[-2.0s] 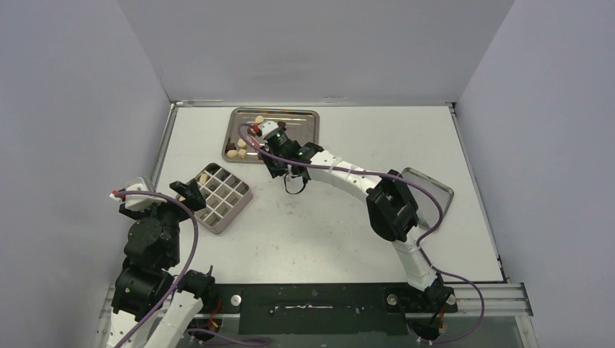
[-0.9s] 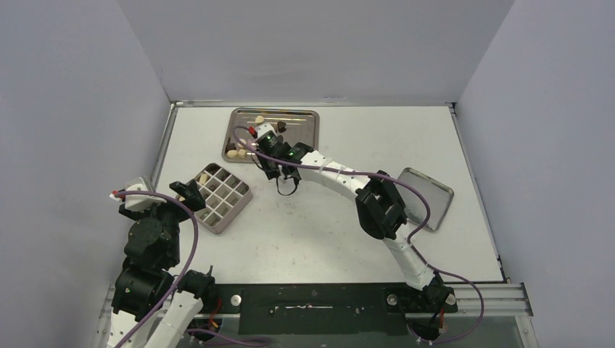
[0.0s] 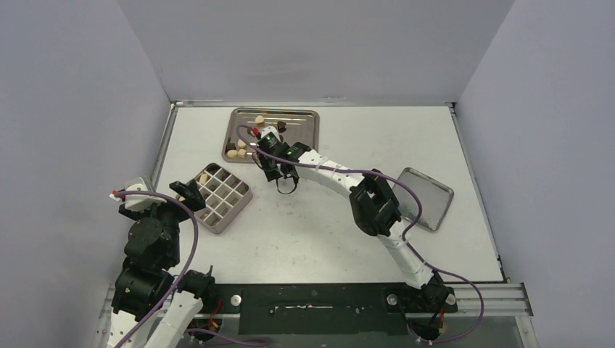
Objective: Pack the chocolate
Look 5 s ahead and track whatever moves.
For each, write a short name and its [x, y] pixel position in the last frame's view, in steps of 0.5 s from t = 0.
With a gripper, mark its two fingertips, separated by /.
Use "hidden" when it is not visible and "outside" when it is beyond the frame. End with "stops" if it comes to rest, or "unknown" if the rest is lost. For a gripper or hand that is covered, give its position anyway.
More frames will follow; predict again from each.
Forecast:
pink tongs: [266, 160] [269, 162] [266, 165] [254, 179] [241, 194] [231, 205] [230, 208] [230, 207] [252, 178] [272, 152] [266, 156]
brown chocolate piece: hidden hidden hidden hidden hidden [205, 193] [204, 195] [205, 199] [206, 207] [206, 212] [206, 212]
right gripper: [269, 172]/[279, 164] [271, 173]/[281, 165] [268, 177]/[278, 169] [258, 191]/[266, 182] [247, 204]/[254, 195] [239, 216]/[245, 206] [236, 219]/[243, 210] [237, 220]/[244, 210] [256, 190]/[265, 182] [273, 163]/[283, 156] [269, 166]/[278, 158]

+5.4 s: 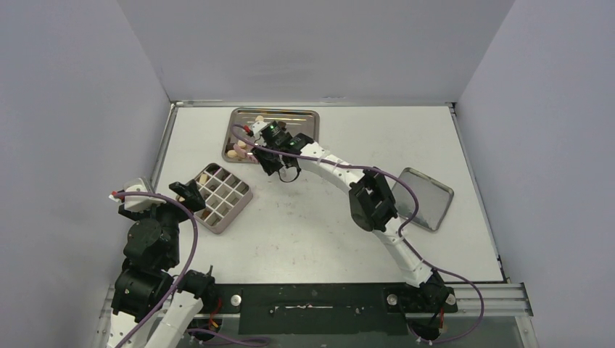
pink tongs: [261, 160] [262, 160] [262, 160] [271, 157] [274, 156] [276, 154] [275, 158] stops
white chocolate piece: [242, 154] [244, 153] [247, 153] [258, 154] [261, 153] [261, 151] [261, 152] [262, 152] [262, 153] [263, 151] [264, 148]
right gripper: [266, 168]/[274, 160] [268, 170]/[276, 161] [269, 170]/[277, 161] [276, 169]/[284, 161] [279, 167]/[287, 159] [280, 165]/[289, 157] [279, 167]/[288, 160] stops

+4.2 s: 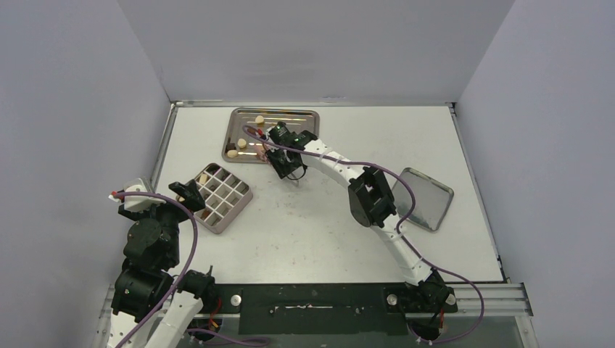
pink tongs: [278, 163] [279, 162] [280, 160] [279, 157] [280, 157] [283, 155] [285, 153] [285, 156] [286, 158] [288, 155] [293, 154]
left gripper: [173, 186]/[193, 182] [173, 186]/[193, 182] [173, 186]/[193, 182] [173, 186]/[193, 182] [173, 186]/[193, 182] [173, 186]/[193, 182] [173, 186]/[193, 182] [173, 186]/[193, 182] [173, 186]/[193, 182] [177, 183]/[198, 181] [197, 170]/[222, 175]
right gripper: [281, 172]/[289, 164] [282, 171]/[290, 163] [283, 170]/[291, 162] [283, 169]/[291, 161] [284, 167]/[293, 159] [287, 165]/[295, 157] [289, 164]/[298, 156] [289, 165]/[298, 157] [289, 166]/[298, 158] [292, 164]/[301, 157] [297, 164]/[305, 157]

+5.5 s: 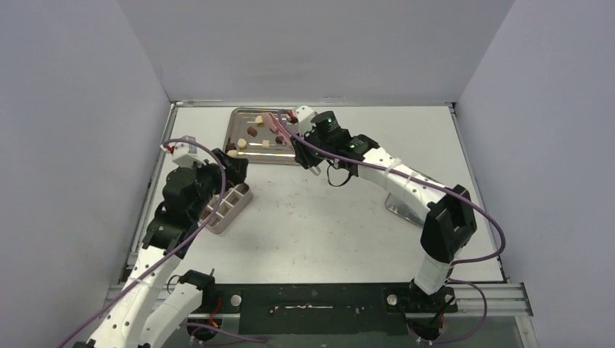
pink tongs: [290, 143] [286, 151] [282, 158] [281, 154] [282, 144] [283, 144] [284, 150] [284, 151] stops
left gripper: [217, 152]/[246, 162] [224, 143]/[253, 154] [232, 133]/[259, 146] [224, 139]/[251, 150] [209, 152]/[234, 160] [204, 160]/[228, 166] stops
right gripper: [300, 162]/[308, 155] [295, 166]/[303, 159] [291, 171]/[298, 163] [289, 166]/[296, 158] [288, 156]/[296, 148] [288, 155]/[296, 147] [289, 158]/[296, 149] [289, 159]/[296, 150] [289, 159]/[296, 151] [291, 162]/[297, 153] [292, 163]/[300, 155]

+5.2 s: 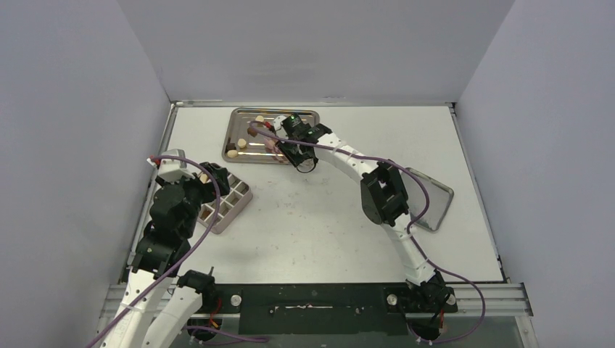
pink tongs: [288, 155] [288, 155] [289, 153] [290, 151] [284, 154] [285, 157] [284, 157] [271, 160] [247, 177] [236, 194] [238, 200]
white chocolate piece: [269, 144] [269, 144] [269, 145] [268, 146] [268, 146] [267, 145] [264, 144] [249, 146] [222, 164] [210, 181] [212, 190]
left gripper: [204, 164]/[227, 170] [202, 164]/[225, 170] [201, 164]/[224, 170] [201, 164]/[224, 169] [201, 164]/[224, 169] [201, 164]/[224, 169] [197, 167]/[220, 169] [186, 172]/[210, 170] [174, 178]/[198, 172] [169, 180]/[193, 172] [170, 180]/[193, 172]
right gripper: [293, 163]/[301, 156] [293, 163]/[301, 156] [293, 162]/[301, 154] [293, 161]/[302, 153] [290, 162]/[297, 155] [290, 166]/[298, 158] [290, 166]/[297, 158] [278, 170]/[286, 162] [257, 189]/[264, 180] [247, 205]/[253, 196] [248, 210]/[254, 200]

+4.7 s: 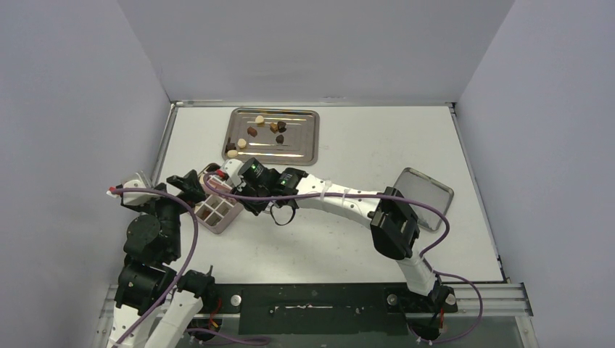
pink tongs: [237, 195] [238, 203] [239, 206] [247, 180] [268, 163] [291, 148] [296, 144] [295, 143] [298, 143] [300, 146] [302, 147]
white chocolate piece: [210, 183] [213, 195] [216, 201] stops
right gripper: [248, 207]/[254, 197] [248, 212]/[254, 203] [249, 214]/[255, 205] [258, 193]/[265, 184] [276, 176]/[284, 168] [297, 160]/[305, 154] [302, 157]/[310, 151] [301, 157]/[310, 151] [303, 155]/[312, 149] [304, 157]/[313, 151] [307, 160]/[316, 153]

